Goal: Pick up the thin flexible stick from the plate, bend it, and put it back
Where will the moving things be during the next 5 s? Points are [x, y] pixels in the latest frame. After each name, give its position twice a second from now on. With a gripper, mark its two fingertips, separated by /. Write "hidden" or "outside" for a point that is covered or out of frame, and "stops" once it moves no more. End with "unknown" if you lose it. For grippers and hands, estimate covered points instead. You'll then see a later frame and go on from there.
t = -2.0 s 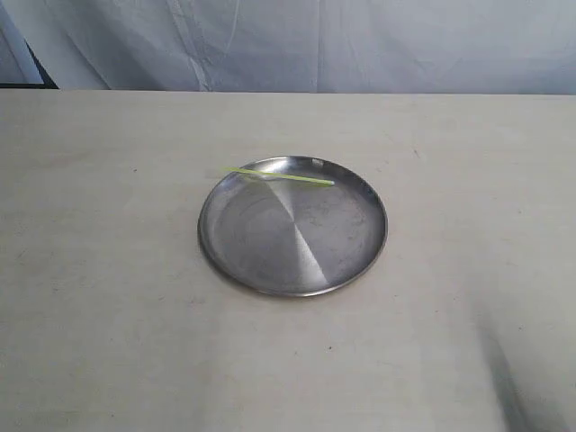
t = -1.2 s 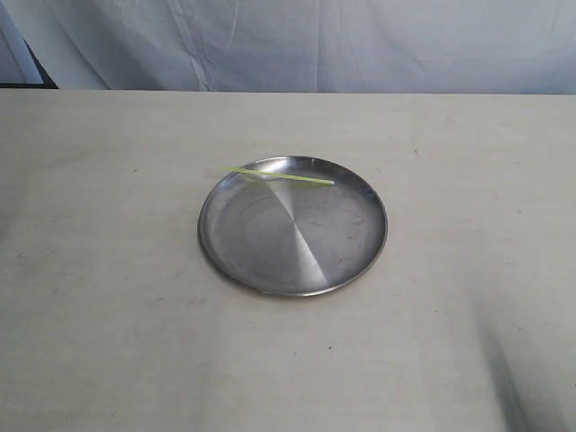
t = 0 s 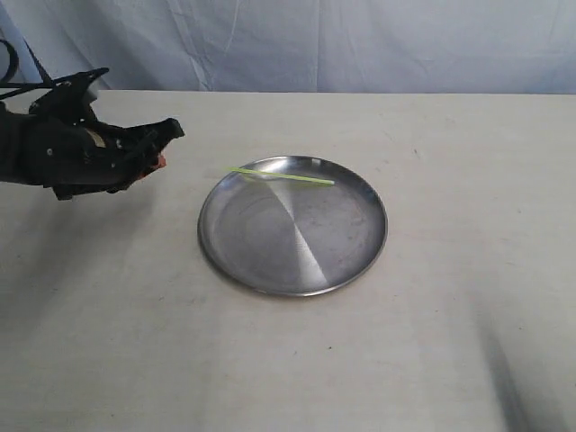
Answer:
robot's left gripper: [151, 168]/[170, 156] [131, 84]/[158, 92] [209, 153]/[231, 144] [195, 167]/[221, 149] [205, 181]/[233, 160] [215, 180]/[242, 160] [221, 175]/[247, 156] [233, 166]/[233, 166] [231, 167]/[235, 164] [220, 172]/[242, 154] [227, 169]/[248, 150]

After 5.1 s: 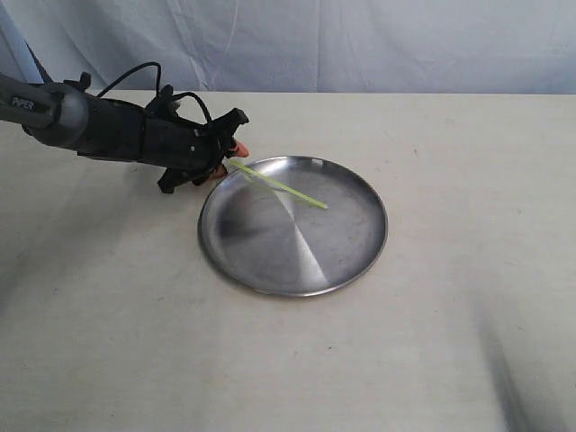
thin yellow-green glow stick: [279, 185] [261, 195] [239, 173] [205, 116] [155, 146] [136, 159] [138, 154] [146, 153] [147, 153] [145, 152] [142, 148]
robot's left gripper: [231, 169]/[252, 150] [237, 161]/[240, 159] [243, 126]/[246, 124] [210, 35]/[214, 32] [172, 72]/[175, 70] [144, 35]/[147, 33] [145, 35]/[148, 32] [163, 31]/[165, 29] [166, 33]/[168, 30] [164, 31]/[166, 29] [160, 30]/[162, 27]
robot's right gripper: outside outside outside outside outside outside outside [449, 234]/[458, 236] [304, 201]/[319, 192] [130, 237]/[174, 216] [66, 282]/[112, 254]

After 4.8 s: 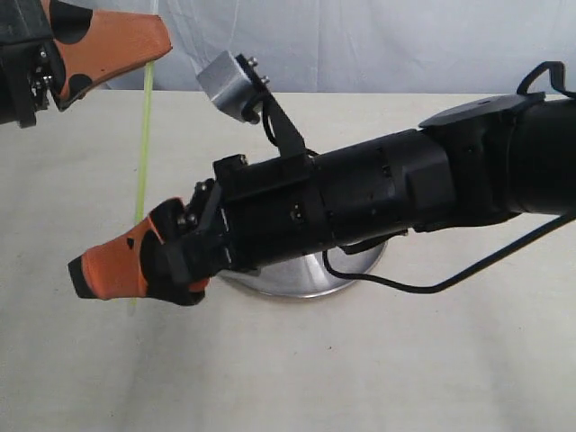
thin yellow-green glow stick: [143, 151] [140, 144] [157, 126] [196, 112] [208, 112] [212, 110] [217, 113] [220, 95] [225, 75] [245, 53] [271, 38]
robot's left gripper: [160, 30]/[163, 27] [156, 26]/[159, 24] [185, 7]/[188, 4] outside [270, 12]/[274, 9] [271, 12]/[274, 9] [284, 45]/[287, 43] [284, 47]/[287, 45] [282, 48]/[285, 46] [275, 48]/[278, 46] [274, 56]/[277, 54]
robot's right gripper: [70, 280]/[124, 250] [87, 269]/[90, 267] [98, 231]/[101, 229] [129, 213]/[131, 212] [140, 211]/[143, 209] [143, 200]/[146, 198] [152, 185]/[155, 184] [158, 138]/[161, 137] [177, 104]/[180, 104] [202, 82]/[205, 82] [239, 56]/[242, 56]

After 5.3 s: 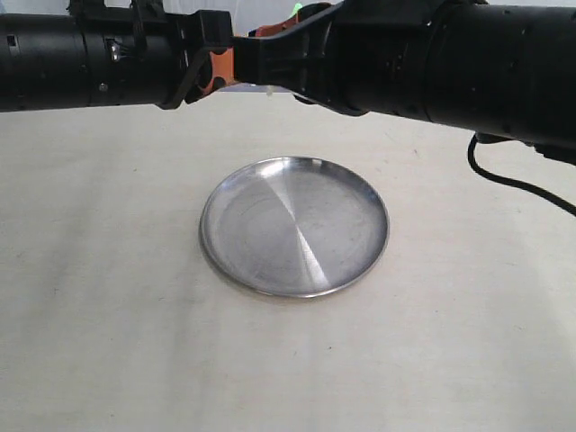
thin yellow-green glow stick: [290, 36] [281, 77] [286, 85] [292, 92] [294, 92] [296, 97] [299, 120] [320, 172] [331, 179] [330, 201] [328, 228]
robot's left gripper: [277, 57]/[280, 56] [293, 69]/[297, 68] [298, 70]/[302, 69] [308, 76]/[311, 75] [308, 76]/[312, 75] [307, 77]/[311, 77] [307, 100]/[310, 100] [331, 151]/[334, 152] [335, 164]/[339, 167] [336, 183]/[340, 185] [332, 197]/[336, 200]
robot's right gripper: [257, 47]/[260, 47] [270, 36]/[273, 37] [279, 33]/[282, 34] [283, 36]/[286, 36] [285, 35]/[288, 35] [294, 37]/[297, 37] [302, 72]/[305, 73] [328, 132]/[331, 133] [337, 140]/[339, 143] [347, 170]/[349, 172] [354, 206]/[355, 209]

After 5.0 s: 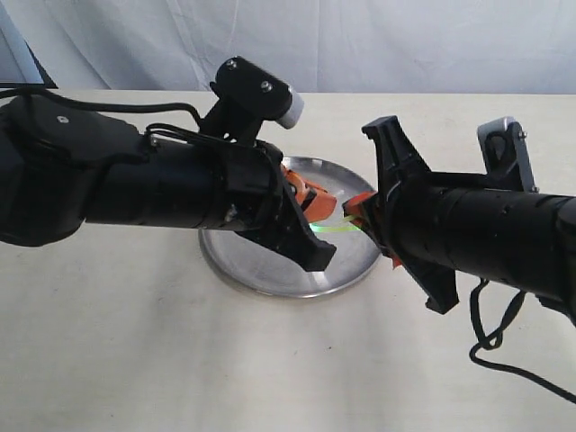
thin yellow-green glow stick: [328, 228] [332, 232] [333, 232] [331, 237] [338, 243] [341, 244] [363, 238] [370, 211] [348, 183] [306, 206] [306, 213]
robot's left gripper: [332, 197]/[336, 200] [329, 197]/[333, 201] [323, 199]/[326, 201] [326, 206]/[329, 208] [336, 220]/[339, 223] [344, 221]/[346, 223] [328, 211]/[330, 213] [248, 169]/[249, 170] [153, 119]/[154, 119] [103, 114]/[103, 114] [108, 115]/[109, 115]
robot's right gripper: [354, 206]/[355, 209] [362, 218]/[363, 220] [363, 216]/[364, 219] [343, 243]/[344, 245] [351, 240]/[352, 243] [354, 241]/[356, 243] [355, 238]/[357, 240] [360, 233]/[361, 235] [303, 167]/[305, 168] [292, 224]/[293, 224] [286, 239]/[316, 227]

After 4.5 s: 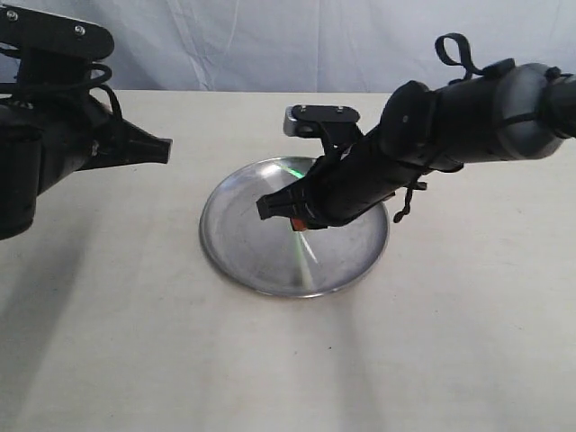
thin yellow-green glow stick: [306, 205] [306, 212] [305, 219] [305, 225] stops
robot's left gripper: [103, 114]/[103, 114] [108, 115]/[108, 115] [101, 100]/[102, 100] [236, 141]/[236, 141] [112, 86]/[112, 86] [85, 79]/[86, 79] [85, 79]/[85, 79] [85, 79]/[85, 79] [85, 79]/[85, 79] [69, 74]/[69, 75] outside
robot's right gripper: [292, 223]/[294, 223] [284, 242]/[314, 230] [389, 145]/[389, 145] [453, 184]/[453, 184] [456, 229]/[456, 229] [518, 183]/[518, 183] outside outside stops

